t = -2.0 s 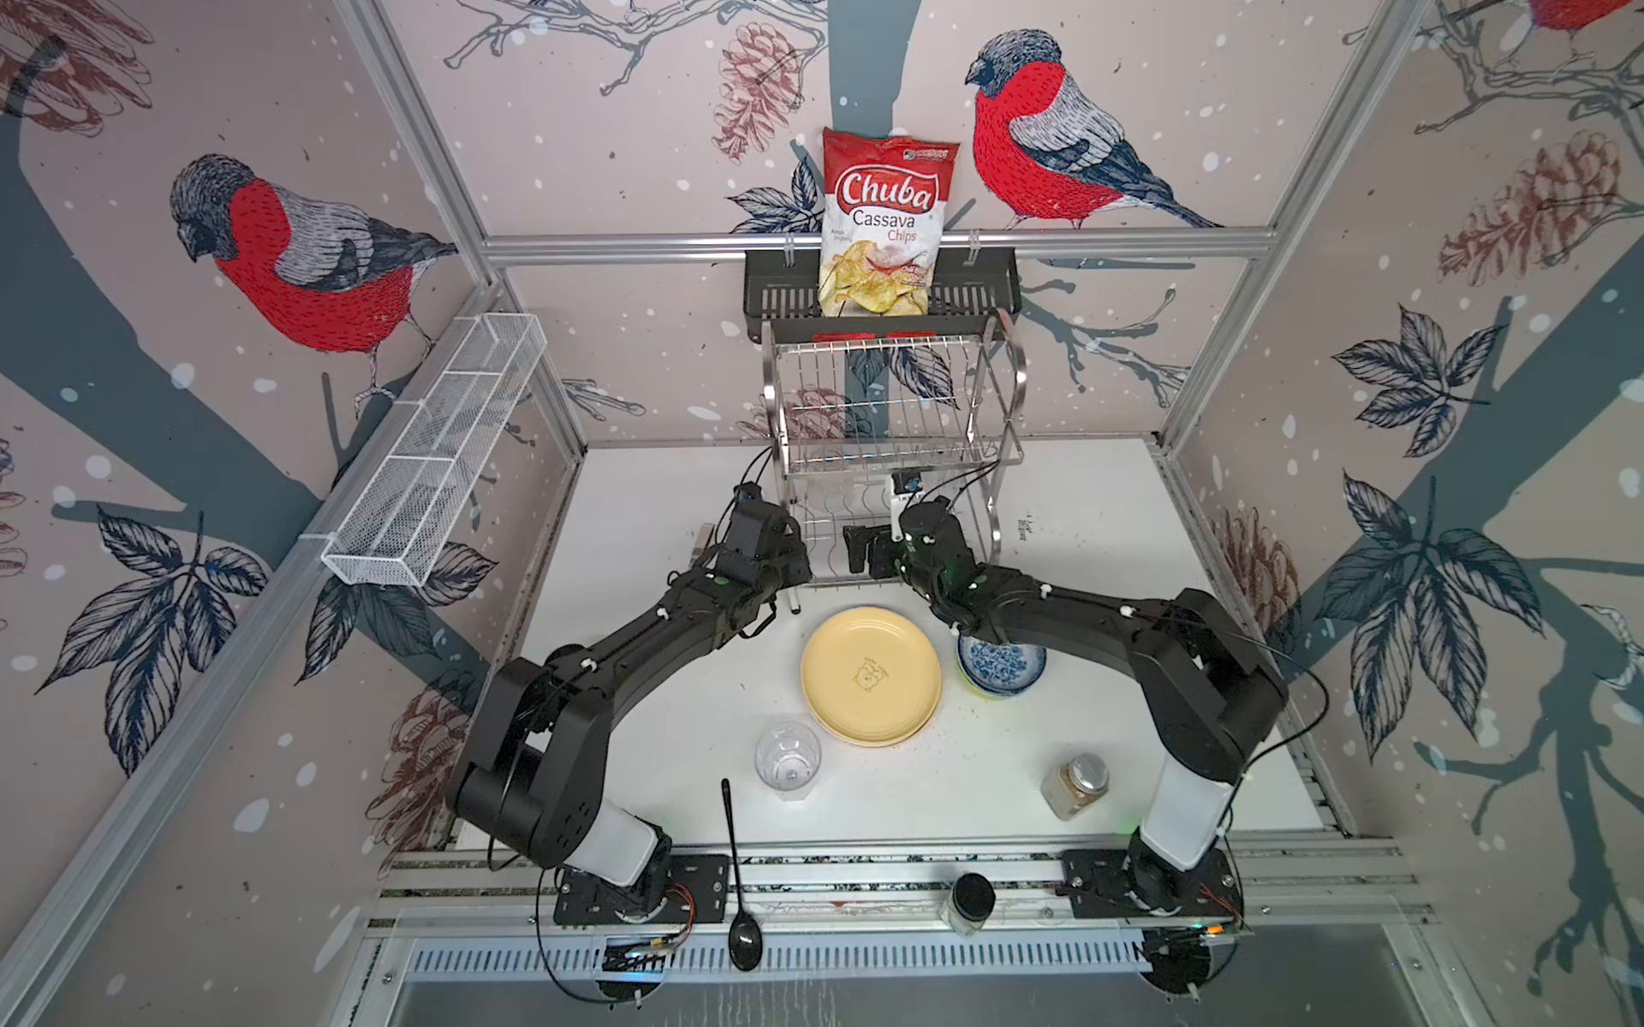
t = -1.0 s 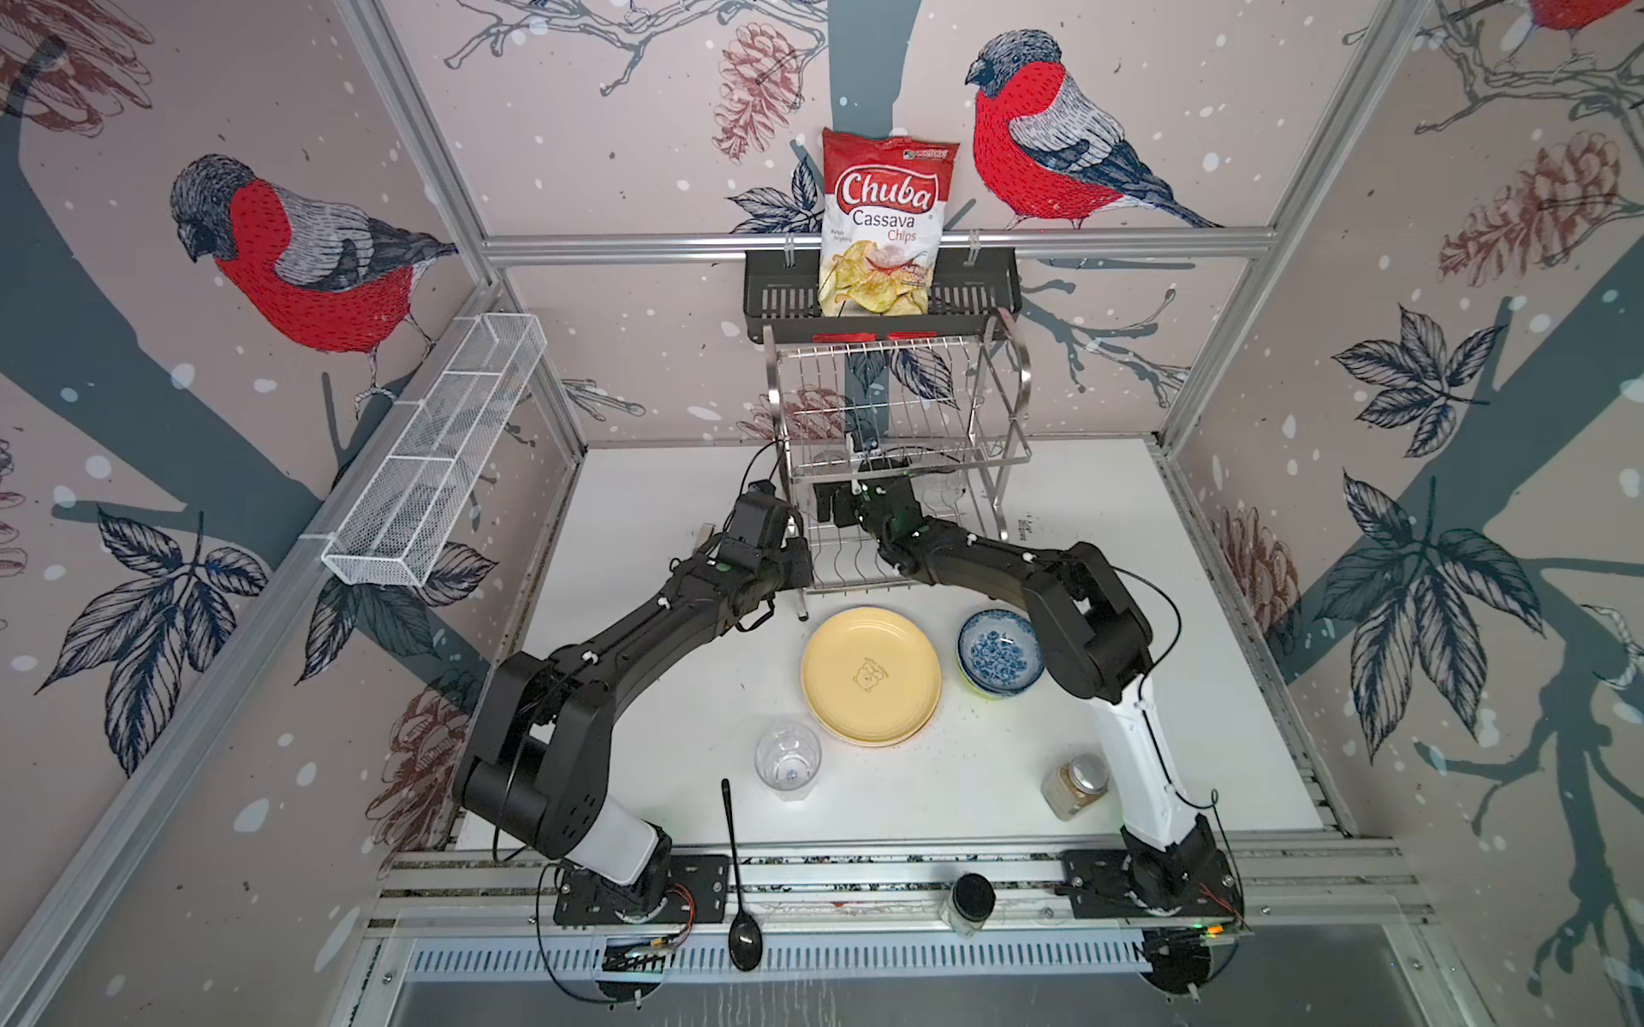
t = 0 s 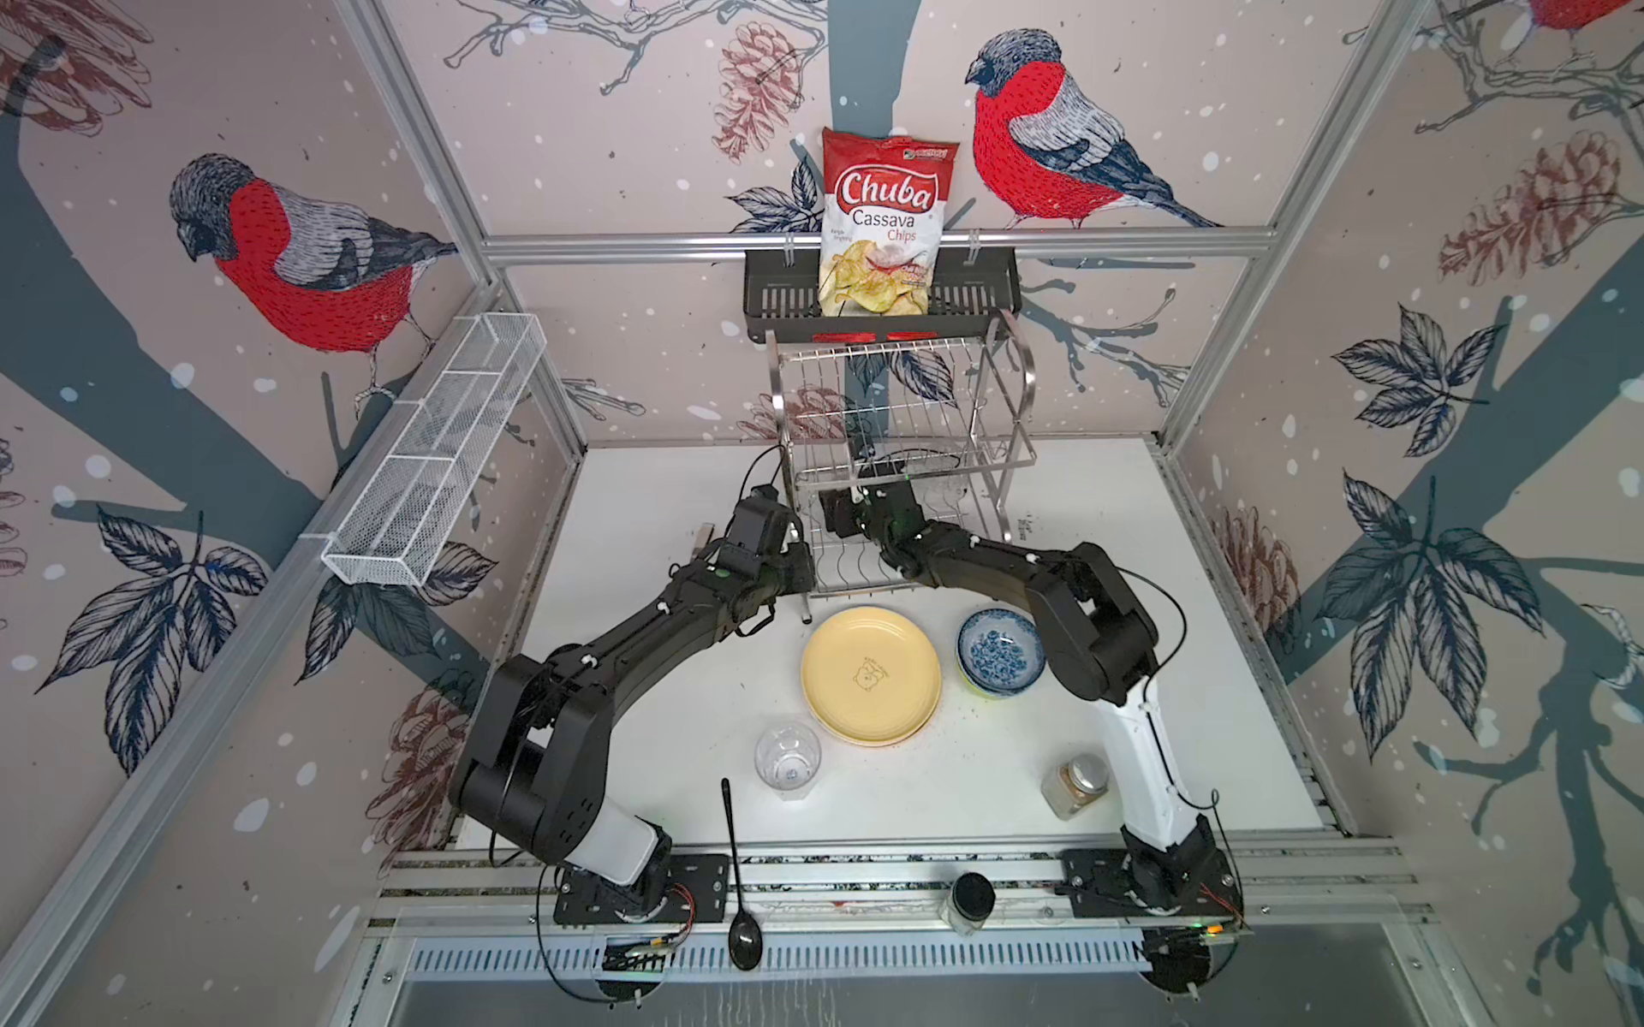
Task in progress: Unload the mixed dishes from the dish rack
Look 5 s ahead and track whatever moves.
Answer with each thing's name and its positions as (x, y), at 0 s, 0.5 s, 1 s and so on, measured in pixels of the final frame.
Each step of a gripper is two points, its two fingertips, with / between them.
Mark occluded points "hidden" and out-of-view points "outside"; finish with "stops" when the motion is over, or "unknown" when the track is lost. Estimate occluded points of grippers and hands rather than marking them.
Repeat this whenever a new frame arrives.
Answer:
clear drinking glass: hidden (873, 555) (881, 552) (894, 560) (927, 588) (930, 598) (917, 601) (907, 593) (881, 598) hidden hidden
robot's left gripper: (797, 562)/(807, 561) (799, 560)/(808, 559) (790, 563)/(799, 562) (769, 568)/(798, 561) (780, 579)/(830, 574) (883, 625)/(937, 639) (919, 597)/(937, 602) (917, 582)/(921, 584) (882, 639)/(888, 641) (885, 802)/(890, 806) (881, 822)/(886, 826)
robot's right gripper: (820, 496)/(857, 487) (840, 515)/(878, 512) (859, 509)/(887, 517) (889, 512)/(908, 524) (923, 536)/(935, 550) (930, 549)/(933, 570) (918, 554)/(916, 576) (914, 547)/(911, 573) (975, 536)/(983, 562) (976, 546)/(991, 575) (974, 549)/(989, 580)

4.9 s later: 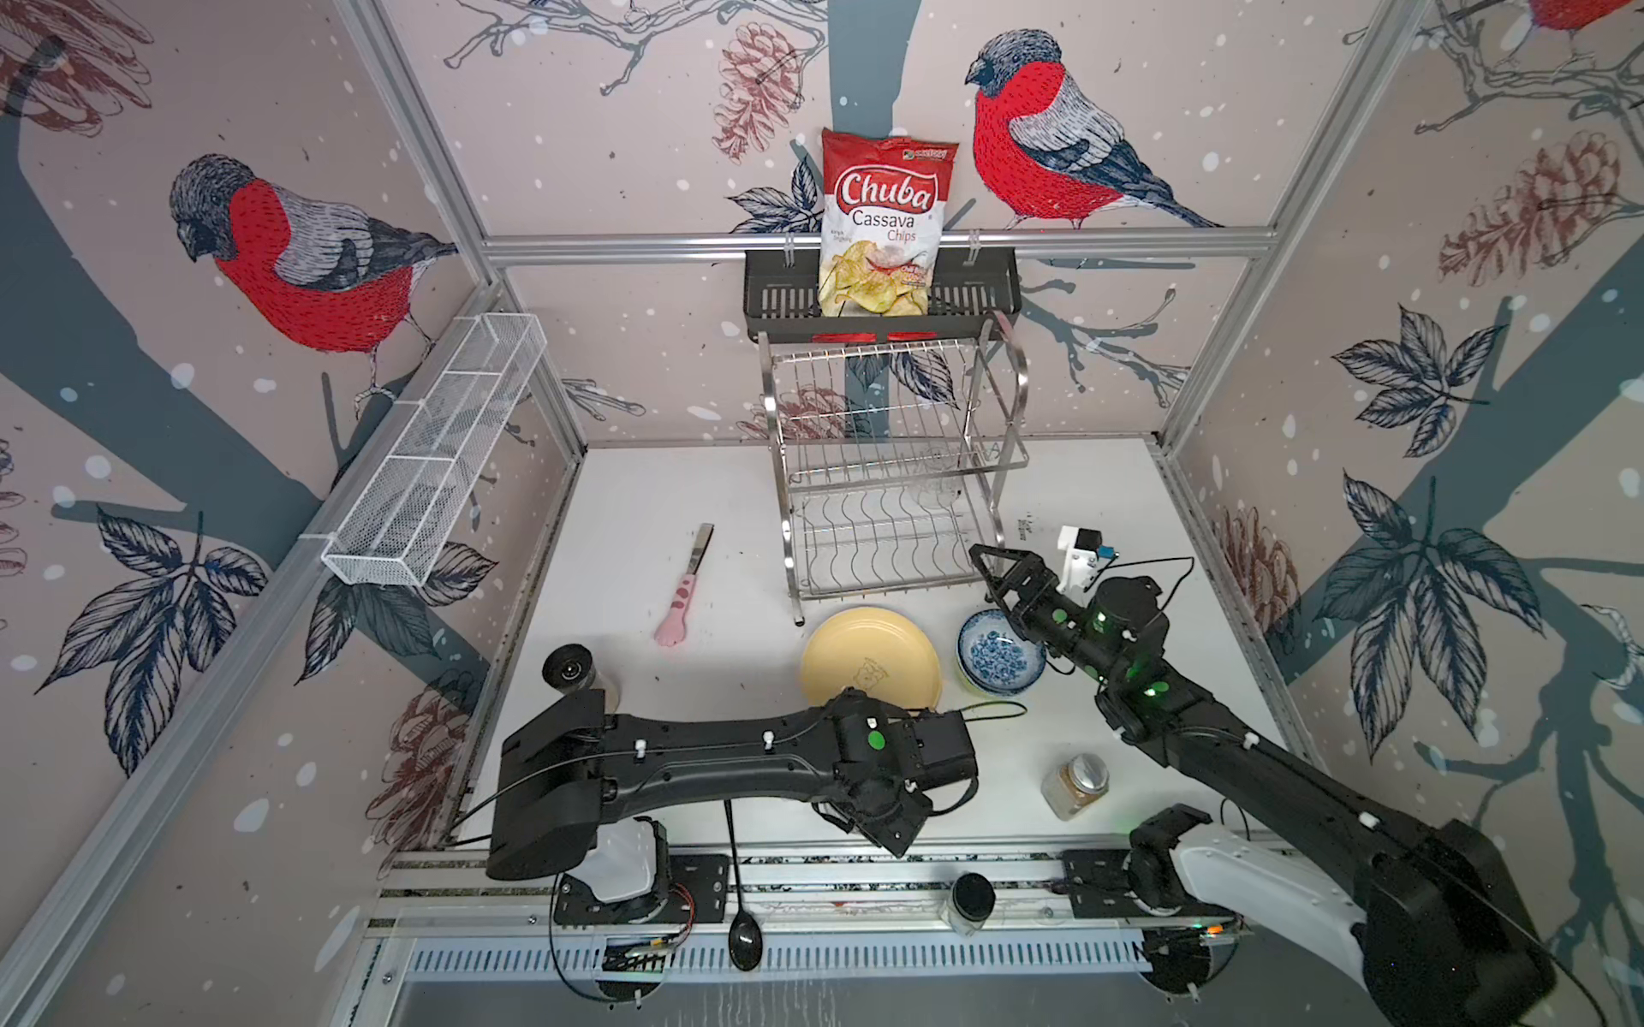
robot's left gripper: (883, 822)/(888, 826) (886, 812)/(890, 816) (877, 781)/(903, 807) (871, 717)/(911, 740) (800, 677)/(861, 693) (740, 652)/(815, 658) (734, 615)/(800, 601) (758, 602)/(817, 586) (762, 596)/(820, 581) (788, 573)/(815, 566) (793, 565)/(804, 562)
robot's right gripper: (974, 549)/(989, 579) (974, 548)/(989, 580) (974, 549)/(989, 581) (975, 549)/(991, 581) (974, 549)/(989, 582) (975, 549)/(991, 582) (964, 541)/(987, 570) (958, 535)/(995, 557) (946, 542)/(992, 558) stops

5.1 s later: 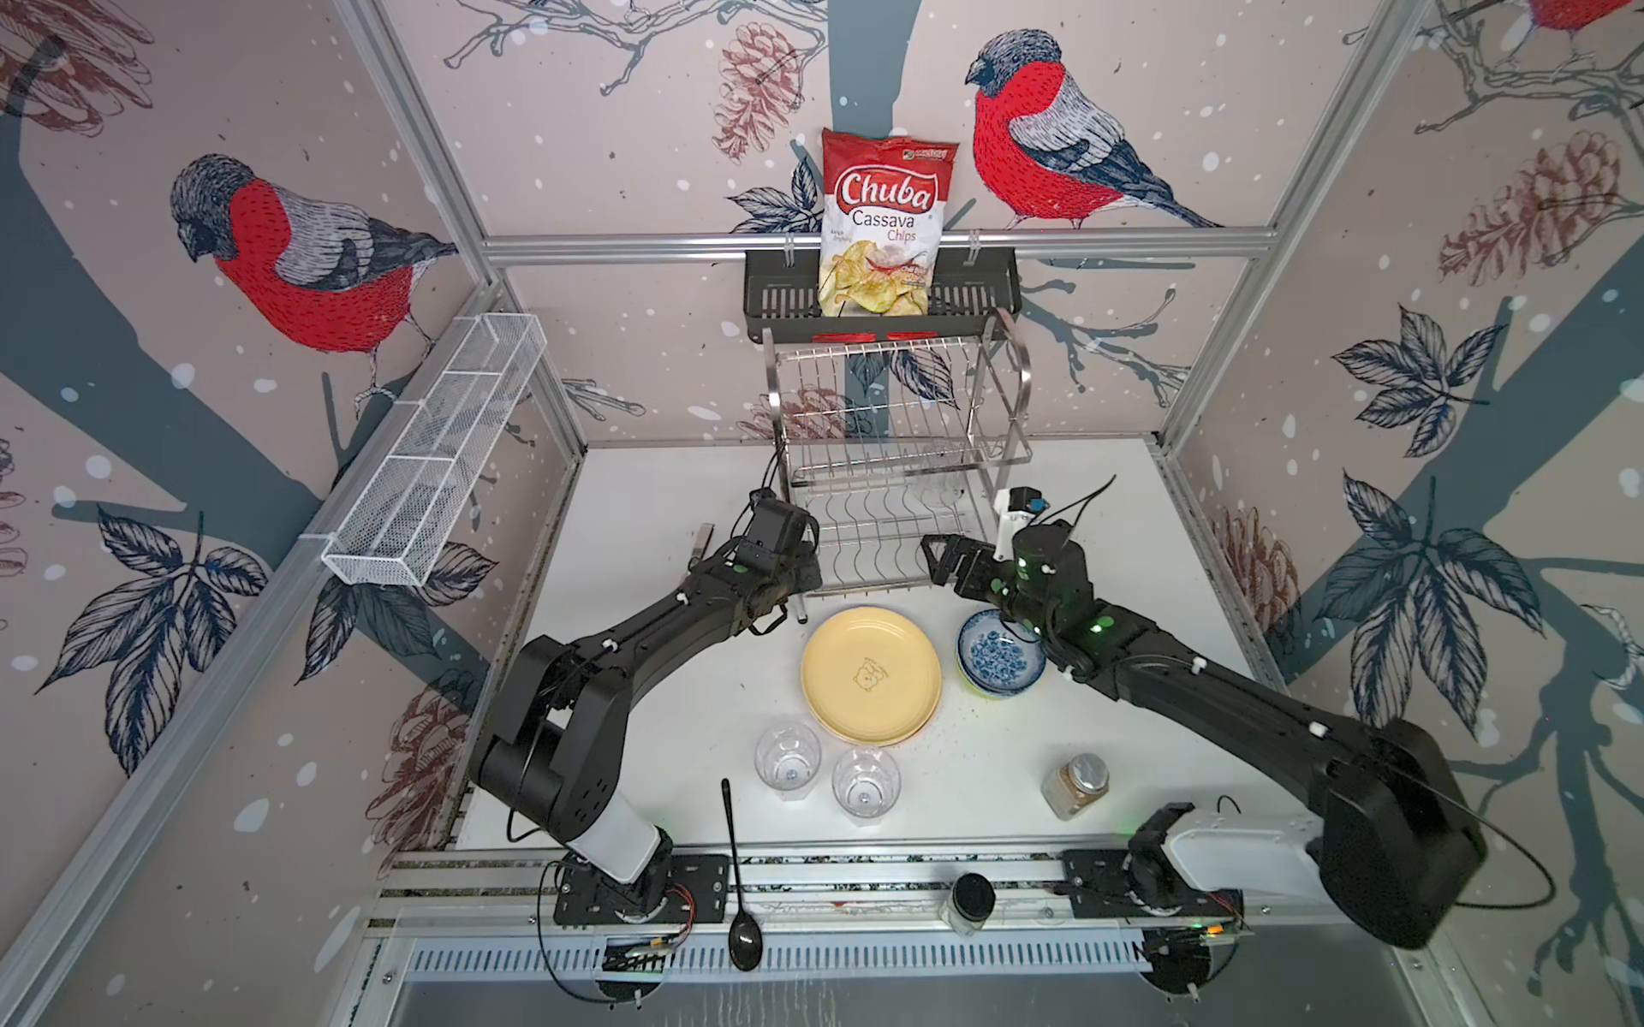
robot's right gripper: (924, 540)/(974, 553) (898, 524)/(954, 531) (905, 513)/(961, 521) (912, 506)/(966, 515) (910, 498)/(965, 505) (915, 489)/(970, 496) (915, 491)/(970, 497) (917, 508)/(970, 515) (922, 514)/(967, 525) (881, 515)/(920, 525) (869, 491)/(910, 501)

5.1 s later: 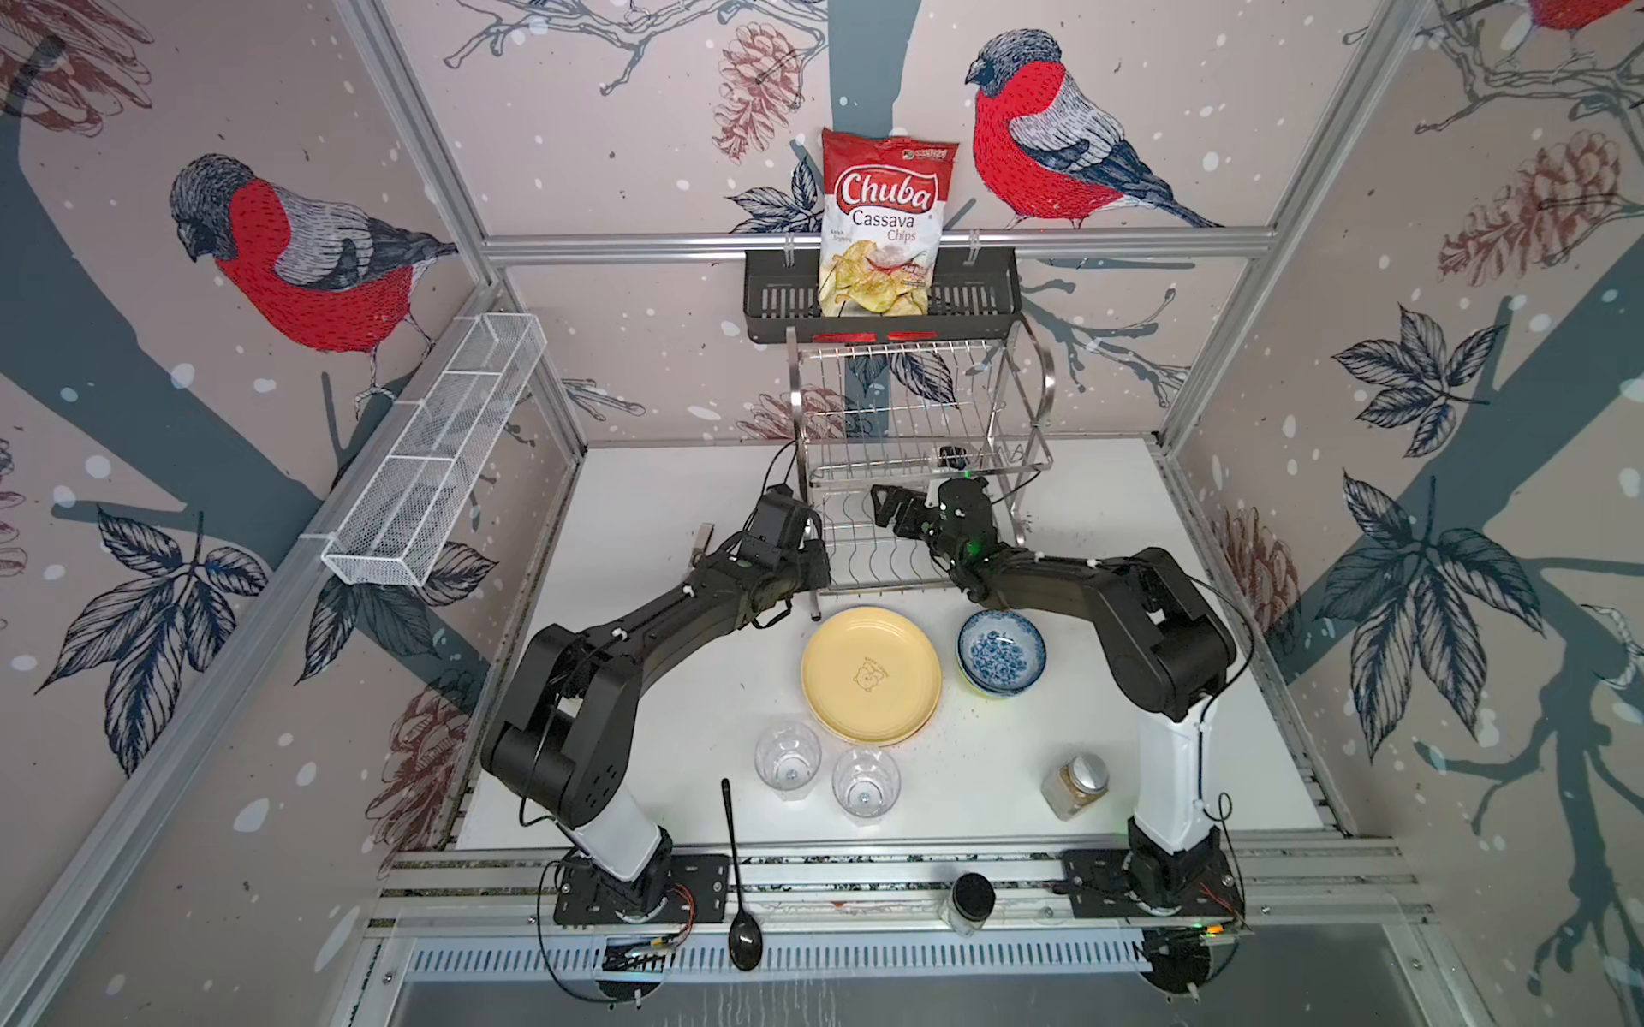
robot's right gripper: (872, 490)/(917, 498) (903, 489)/(958, 495) (901, 458)/(955, 462) (899, 442)/(952, 446) (906, 447)/(950, 451) (901, 463)/(940, 465) (895, 484)/(932, 489) (903, 500)/(934, 512) (912, 507)/(937, 525) (914, 503)/(932, 524) (933, 499)/(948, 520)

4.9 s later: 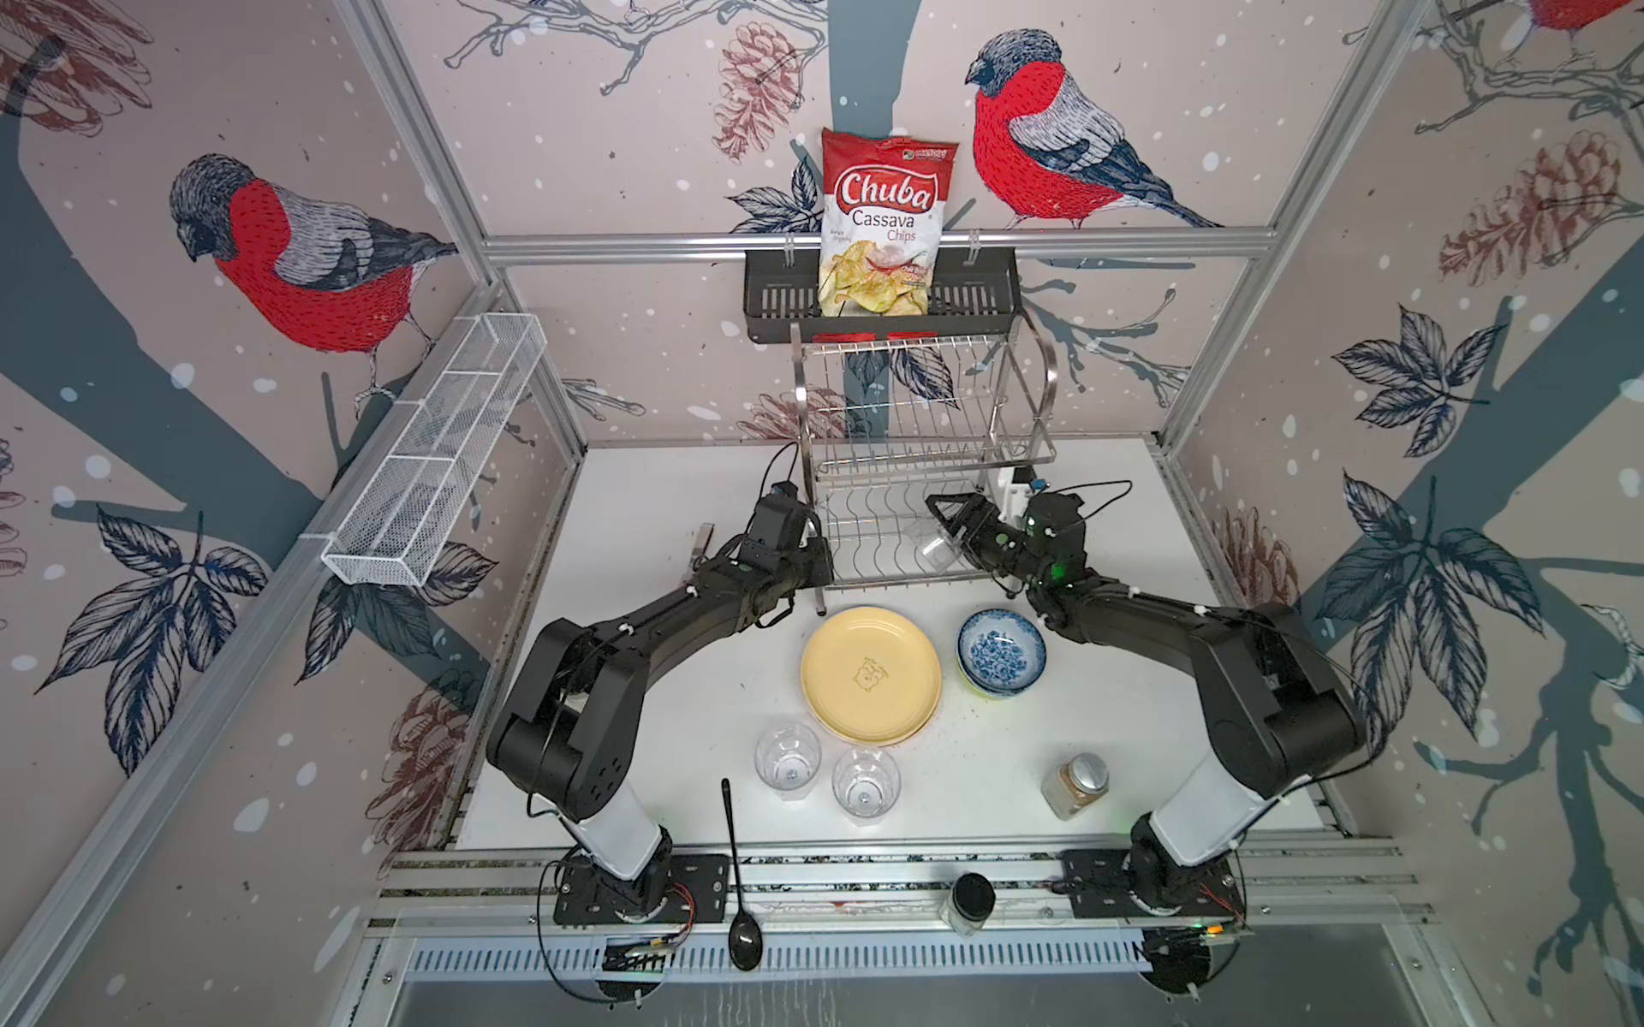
clear drinking glass: (943, 547) (975, 543) (1007, 562) (1028, 589) (1043, 621) (1049, 653) (1045, 654) (1044, 648) (1046, 638) (1048, 628) (1050, 622)
robot's left gripper: (817, 560)/(828, 559) (817, 560)/(827, 559) (826, 548)/(836, 547) (803, 569)/(834, 562) (780, 591)/(821, 583) (853, 631)/(886, 632) (949, 660)/(994, 678) (997, 643)/(1047, 677) (1022, 634)/(1054, 655) (1056, 628)/(1073, 637) (1071, 625)/(1076, 629)
robot's right gripper: (929, 500)/(944, 521) (965, 498)/(979, 521) (1005, 509)/(1022, 530) (1025, 533)/(1043, 553) (1049, 565)/(1066, 584) (1053, 599)/(1061, 619) (1054, 607)/(1056, 630) (1045, 580)/(1040, 608) (1046, 578)/(1038, 607) (1049, 574)/(1038, 603) (1059, 568)/(1043, 600)

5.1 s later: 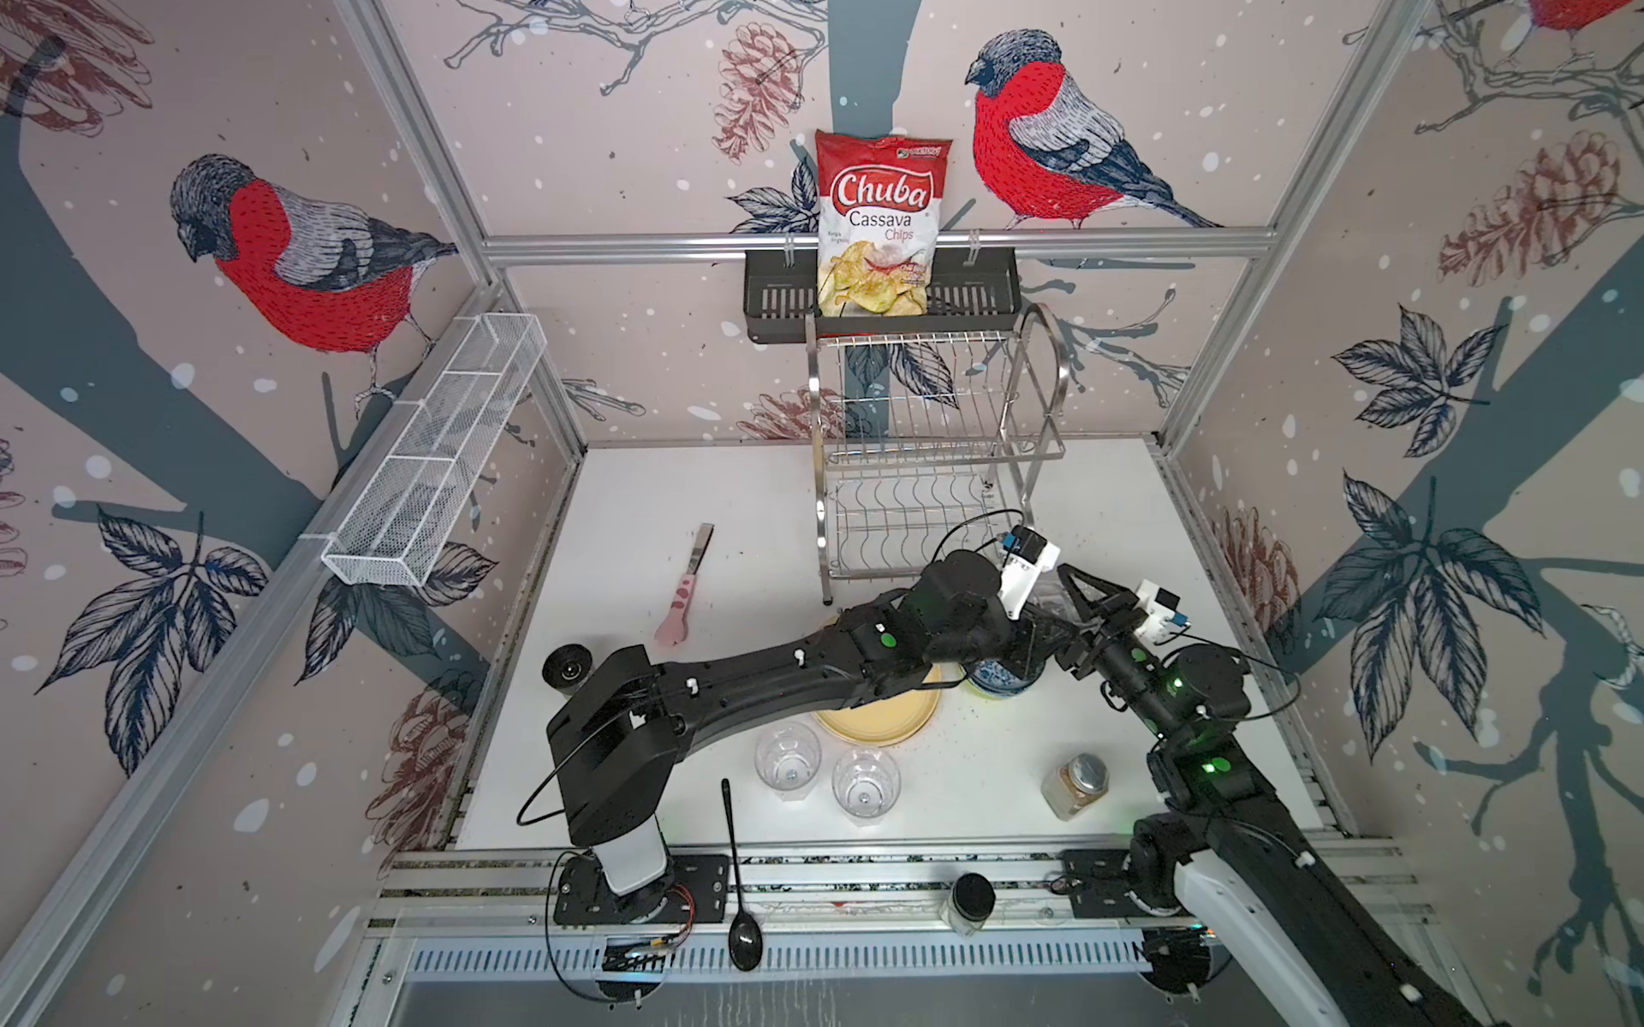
clear drinking glass: (1051, 621) (1042, 617) (1022, 613) (985, 621) (953, 637) hidden hidden (923, 770) stops
robot's left gripper: (1070, 626)/(1076, 629) (1060, 620)/(1065, 623) (1036, 623)/(1041, 626) (977, 636)/(982, 639) (946, 690)/(951, 694) (937, 743)/(942, 748) (959, 762)/(964, 767) (945, 787)/(950, 792) (944, 790)/(955, 804) (948, 771)/(970, 800) (954, 743)/(985, 778)
robot's right gripper: (1059, 568)/(1043, 600) (1057, 568)/(1039, 609) (1057, 571)/(1040, 613) (1061, 578)/(1044, 620) (1061, 582)/(1044, 624) (1064, 583)/(1045, 624) (1062, 588)/(1044, 631) stops

